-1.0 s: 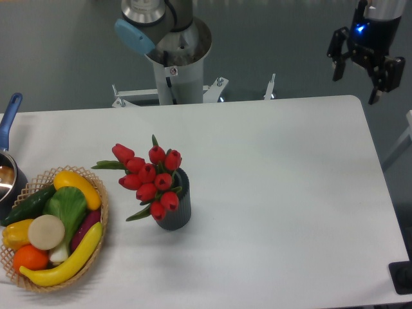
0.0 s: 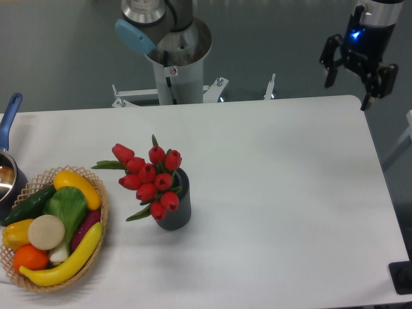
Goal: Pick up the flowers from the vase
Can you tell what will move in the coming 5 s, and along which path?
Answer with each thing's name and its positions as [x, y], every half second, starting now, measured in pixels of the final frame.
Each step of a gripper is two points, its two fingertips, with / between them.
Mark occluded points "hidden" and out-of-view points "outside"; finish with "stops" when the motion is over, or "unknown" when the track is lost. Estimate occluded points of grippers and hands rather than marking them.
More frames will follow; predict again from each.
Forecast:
gripper: [363, 107]/[329, 86] [357, 109]/[322, 89] [347, 117]/[312, 97] [322, 133]/[285, 114] [292, 150]/[257, 130] [245, 166]/[213, 141] [213, 173]/[184, 145] [191, 182]/[166, 153] [178, 185]/[155, 156] [171, 190]/[149, 159] [168, 192]/[152, 171]

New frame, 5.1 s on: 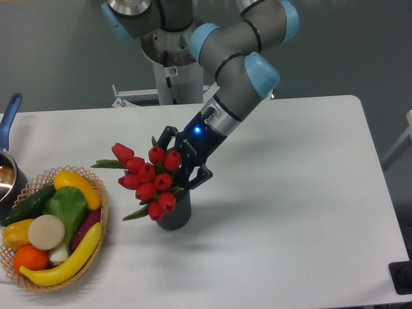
red tulip bouquet: [148, 179] [151, 181] [154, 182] [156, 179] [157, 173] [157, 156] [162, 129] [220, 122] [272, 126] [301, 144] [303, 149]
gripper: [168, 193]/[153, 172] [168, 191]/[158, 178] [171, 191]/[160, 179] [170, 189]/[159, 177] [169, 182]/[156, 170] [171, 174]/[156, 162] [166, 142]/[151, 131] [208, 120]/[190, 110] [286, 143]/[268, 135] [306, 163]/[289, 156] [304, 165]/[288, 157]

